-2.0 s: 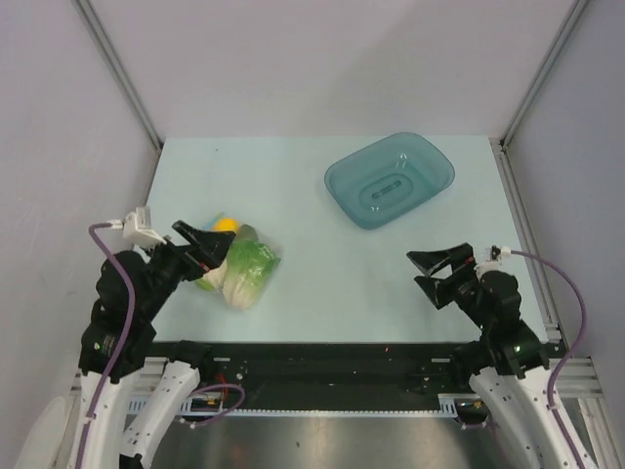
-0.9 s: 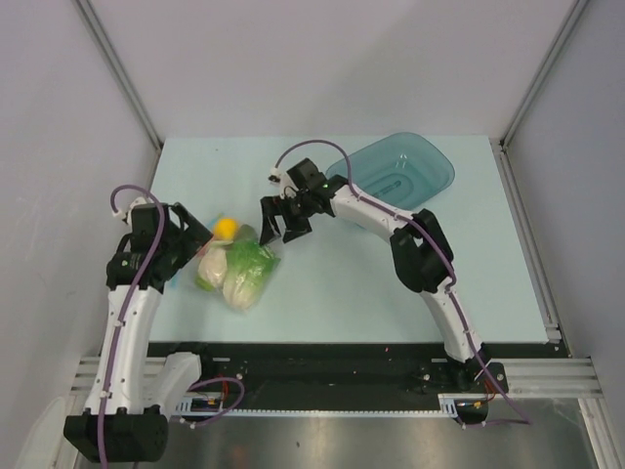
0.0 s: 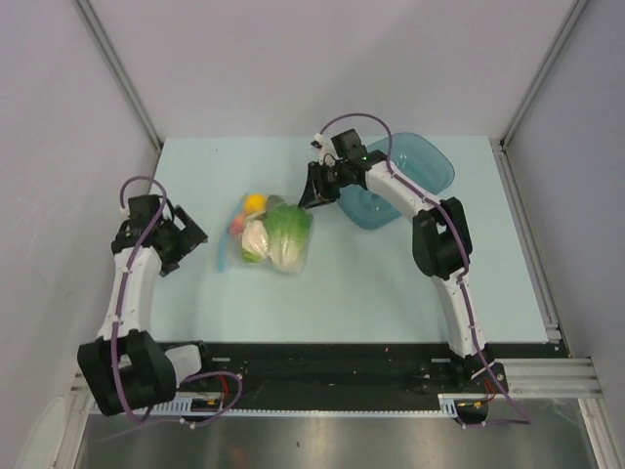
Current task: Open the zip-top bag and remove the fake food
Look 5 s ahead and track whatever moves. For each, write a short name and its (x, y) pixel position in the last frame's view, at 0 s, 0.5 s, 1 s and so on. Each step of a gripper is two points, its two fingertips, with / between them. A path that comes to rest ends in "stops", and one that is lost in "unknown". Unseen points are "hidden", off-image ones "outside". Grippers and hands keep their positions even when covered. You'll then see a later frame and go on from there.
clear zip-top bag: (266, 234) (268, 235) (277, 235) (297, 228) (315, 214) (285, 235) (295, 245) (307, 250) (313, 252) (328, 254) (339, 255)
red fake peach: (239, 225) (243, 221) (252, 220) (270, 215) (289, 205) (287, 213) (295, 223) (310, 228) (318, 231) (335, 239) (344, 241)
white fake cauliflower: (254, 240) (257, 240) (265, 241) (290, 235) (315, 226) (284, 248) (298, 258) (310, 264) (319, 266) (340, 268) (356, 264)
yellow fake pear: (255, 204) (261, 204) (270, 204) (284, 197) (300, 183) (297, 200) (299, 207) (305, 215) (307, 218) (314, 224) (314, 235)
green and white fake cabbage: (288, 238) (291, 243) (299, 246) (321, 238) (343, 225) (285, 261) (296, 275) (304, 279) (306, 280) (313, 281) (329, 279)
orange fake fruit: hidden hidden hidden hidden hidden hidden hidden hidden hidden (301, 256) (316, 267)
dark green fake vegetable: (275, 205) (281, 207) (289, 208) (303, 199) (317, 183) hidden hidden hidden hidden (300, 240) (303, 252)
robot's left gripper: (179, 264)/(204, 241) (212, 248)/(225, 227) (235, 234)/(238, 229) (268, 224)/(268, 224) (291, 222)/(291, 222) (285, 224)/(285, 224) (294, 234)/(294, 234) (316, 244)/(316, 244) (313, 239)/(317, 239) (277, 209)/(294, 213) (304, 221)/(312, 230)
robot's right gripper: (300, 208)/(305, 208) (301, 219)/(317, 222) (300, 218)/(317, 221) (307, 217)/(327, 219) (318, 190)/(342, 189) (351, 231)/(376, 233) (331, 201)/(350, 198) (287, 202)/(315, 202) (309, 206)/(310, 205) (328, 215)/(328, 215) (328, 221)/(328, 221)

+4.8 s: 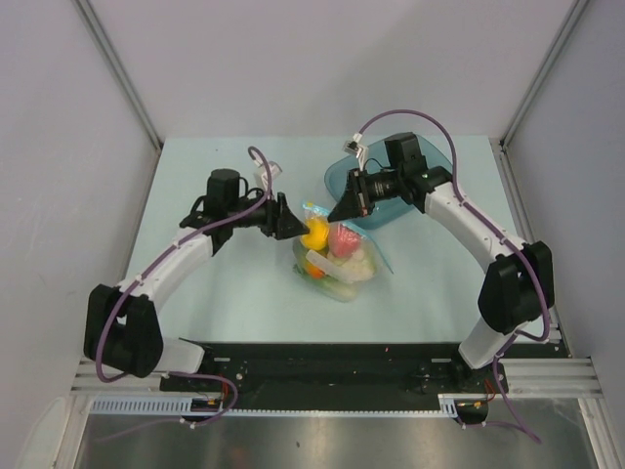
clear zip-top bag: (338, 255) (339, 254) (341, 256) (342, 257) (341, 257) (341, 256) (341, 256) (340, 256) (337, 256) (332, 253) (322, 245)
red fake peach: (344, 240) (345, 241) (347, 243) (348, 246) (348, 245) (348, 242) (349, 243) (346, 248) (338, 248) (329, 244) (322, 236)
white fake cauliflower: (355, 265) (358, 264) (359, 265) (360, 266) (360, 265) (359, 263) (360, 264) (360, 269) (355, 271) (348, 269) (337, 262)
yellow fake pear: (314, 234) (314, 237) (316, 241) (317, 245) (317, 243) (318, 239) (318, 241) (317, 241) (312, 238) (305, 234) (299, 226)
green and white fake cabbage: (328, 279) (331, 279) (331, 279) (331, 279) (331, 279) (331, 278) (331, 279) (332, 280) (332, 282) (330, 280) (317, 271)
orange fake fruit: (315, 267) (318, 268) (320, 272) (322, 275) (322, 274) (323, 272) (323, 273) (320, 273) (314, 271) (308, 267) (298, 257)
robot's left gripper: (299, 223)/(309, 229) (310, 217)/(314, 226) (315, 223)/(315, 223) (317, 228)/(317, 228) (310, 223)/(315, 232) (309, 212)/(312, 216) (315, 216)/(315, 216) (313, 215)/(313, 215) (306, 217)/(306, 217) (289, 205)/(289, 205) (288, 194)/(288, 194)
robot's right gripper: (329, 219)/(329, 219) (328, 221)/(328, 221) (320, 219)/(330, 219) (309, 216)/(315, 215) (311, 211)/(311, 211) (312, 208)/(312, 208) (316, 211)/(316, 211) (330, 220)/(330, 220) (353, 239)/(353, 239) (382, 261)/(382, 261) (357, 267)/(374, 262)

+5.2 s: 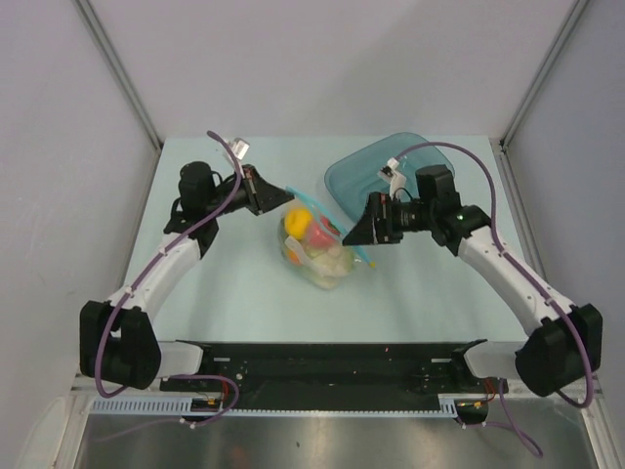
red fake peach: (320, 233) (320, 240) (319, 237) (323, 243) (322, 247) (327, 250) (331, 253) (337, 254) (352, 209) (375, 203) (356, 197)
white fake cauliflower: (334, 260) (332, 267) (329, 264) (335, 266) (322, 271) (315, 273) (314, 273) (318, 273) (315, 266) stops
yellow fake pear: (298, 223) (302, 224) (318, 217) (324, 219) (319, 221) (321, 223) stops
green and white fake cabbage: (312, 268) (316, 270) (322, 271) (325, 272) (304, 271) (294, 271) stops
orange fake fruit: (295, 254) (297, 253) hidden (309, 248) (292, 247) (290, 245) stops
robot's left gripper: (293, 195)/(293, 195) (303, 199)/(303, 199) (297, 212)/(326, 211) (306, 216)/(306, 216) (312, 219)/(312, 219) (322, 221)/(322, 221) (324, 220)/(324, 220) (326, 221)/(326, 221) (314, 218)/(314, 218) (314, 221)/(314, 221) (317, 221)/(317, 221)
robot's right gripper: (343, 242)/(360, 241) (329, 229)/(335, 227) (334, 226)/(334, 226) (337, 228)/(341, 227) (343, 231)/(360, 228) (337, 236)/(357, 229) (321, 246)/(344, 237) (325, 254)/(341, 248) (338, 222)/(358, 213) (366, 194)/(386, 195) (357, 180)/(383, 182)

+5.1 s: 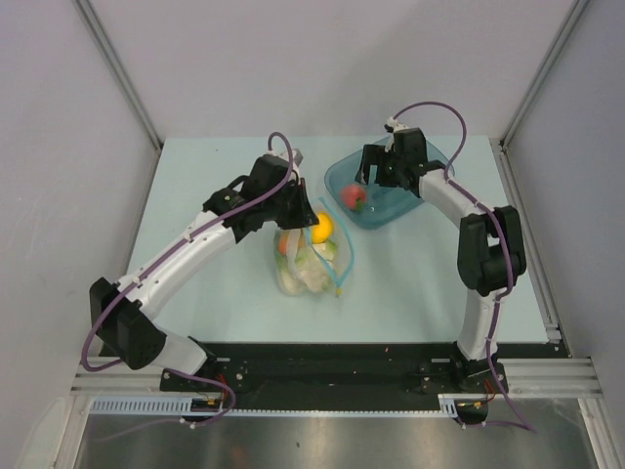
clear zip-top bag: (312, 248) (322, 246) (324, 247) (329, 248) (327, 248) (319, 250) (314, 262) (319, 262) (320, 264) (327, 266) (328, 267)
white fake cauliflower: (316, 266) (324, 262) (327, 262) (338, 261) (338, 260) (336, 258) (334, 270) (336, 268) (334, 238) (364, 182) (383, 194)
yellow fake pear: (320, 228) (327, 226) (328, 223) (330, 216) (327, 214) (321, 216) (319, 233) (324, 231) hidden (328, 243) (329, 245)
green and white fake cabbage: (291, 271) (302, 268) (304, 268) (309, 268) (308, 268) (302, 271) (298, 278) (297, 280) (306, 289) (313, 294) (314, 295)
orange fake fruit: (287, 243) (296, 240) (298, 241) (303, 245) (302, 245) (297, 247) (297, 254) (294, 258) (298, 264) (301, 269) (303, 271)
robot's left gripper: (317, 221)/(317, 221) (321, 215)/(321, 215) (325, 216)/(325, 216) (332, 215)/(332, 215) (327, 216)/(327, 216) (320, 218)/(320, 218) (317, 235)/(317, 235) (325, 240)/(325, 240) (313, 241)/(313, 241) (313, 247)/(313, 247) (318, 244)/(318, 244)
robot's right gripper: (357, 179)/(384, 180) (330, 210)/(339, 207) (327, 234)/(337, 231) (326, 234)/(352, 232) (316, 235)/(340, 232) (314, 236)/(339, 232) (316, 259)/(343, 254) (332, 257)/(333, 256) (333, 237)/(337, 235) (366, 169)/(373, 170) (369, 173)/(397, 177)

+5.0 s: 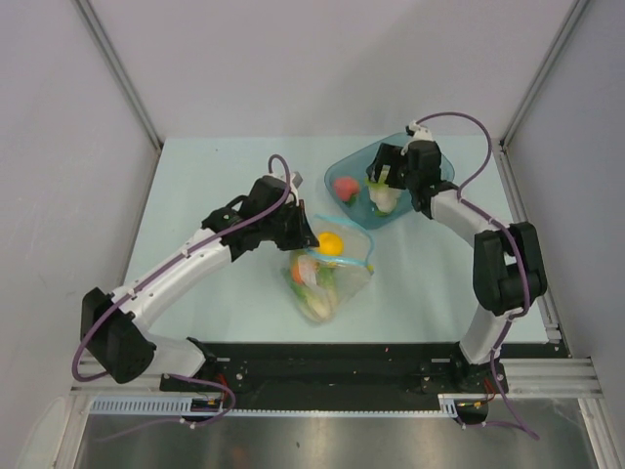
clear zip-top bag: (328, 267) (329, 267) (329, 267) (329, 268) (327, 267) (324, 268) (317, 268) (315, 272) (314, 269) (315, 261) (312, 259)
red fake peach: (346, 189) hidden (367, 173) stops
white fake cauliflower: (384, 194) (389, 198) (399, 190) (403, 191) (403, 191) (403, 191) (403, 192) (402, 192) (401, 192) hidden (401, 192)
yellow fake pear: (329, 245) (330, 245) (332, 246) (334, 250) (330, 248) (324, 246) (337, 218) (368, 199) (365, 202) hidden (363, 189)
green and white fake cabbage: (314, 295) (314, 295) (314, 295) (314, 293) (312, 293) (310, 295) (307, 296) (309, 300) (308, 297) (303, 286) (303, 283)
orange fake fruit: (303, 271) (304, 270) (305, 269) (306, 267) (303, 268) (298, 270) (296, 271) (291, 278) (290, 275) (294, 261) (293, 260)
dark green fake vegetable: (325, 274) (326, 274) (327, 272) (327, 268) (324, 267) (319, 267) (317, 270) (311, 265) (310, 261) (313, 251) (308, 249)
robot's left gripper: (318, 244)/(318, 244) (320, 244)/(320, 244) (322, 242)/(322, 242) (323, 240)/(323, 240) (324, 244)/(324, 244) (318, 241)/(318, 241) (298, 242)/(298, 242) (297, 250)/(297, 250) (292, 237)/(292, 237) (302, 237)/(302, 237) (298, 231)/(298, 231)
robot's right gripper: (369, 170)/(396, 175) (332, 203)/(352, 198) (330, 235)/(334, 233) (322, 251)/(347, 243) (315, 249)/(341, 242) (313, 247)/(331, 241) (333, 217)/(352, 212) (367, 189)/(386, 193) (361, 185)/(389, 189) (327, 218)/(337, 215) (301, 245)/(315, 242)

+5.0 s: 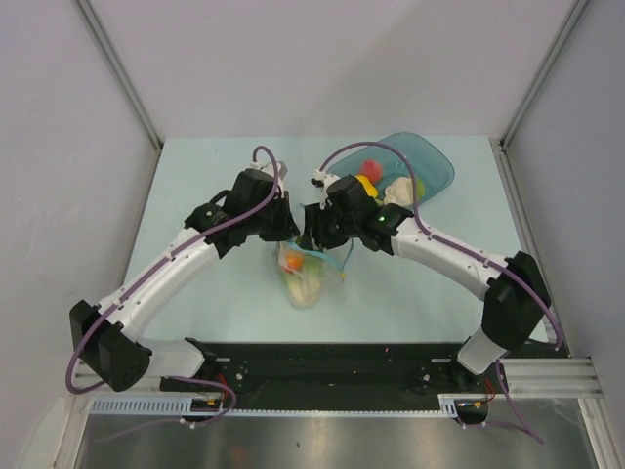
clear zip-top bag: (312, 259) (304, 260) (294, 263) (293, 263) (297, 263) (303, 264) (305, 264) (311, 263) (314, 268) stops
green and white fake cabbage: (303, 283) (302, 282) (296, 285) (295, 286) (299, 286) (304, 287) (307, 286) (313, 286) (319, 292) (318, 286) (321, 284)
orange fake fruit: (293, 260) (285, 265) (272, 272) (269, 272) (273, 268) (281, 262) (288, 251) (290, 251) (293, 263) (296, 258) (298, 257)
dark green fake vegetable: (309, 249) (304, 255) hidden hidden (288, 249) (297, 251) (301, 248) (304, 251) (310, 264) (317, 257) (321, 254)
robot's left gripper: (298, 231)/(298, 231) (282, 242)/(282, 242) (272, 246)/(272, 246) (269, 246)/(269, 246) (280, 245)/(280, 245) (285, 243)/(285, 243) (284, 249)/(284, 249) (283, 247)/(283, 247) (280, 248)/(280, 248) (283, 241)/(283, 241) (288, 250)/(288, 250)
robot's right gripper: (301, 245)/(315, 242) (283, 260)/(305, 252) (269, 266)/(282, 261) (280, 258)/(280, 258) (290, 264)/(298, 261) (289, 272)/(314, 264) (305, 269)/(305, 269) (313, 275)/(317, 273) (305, 276)/(328, 269) (296, 251)/(322, 252) (296, 239)/(317, 246)

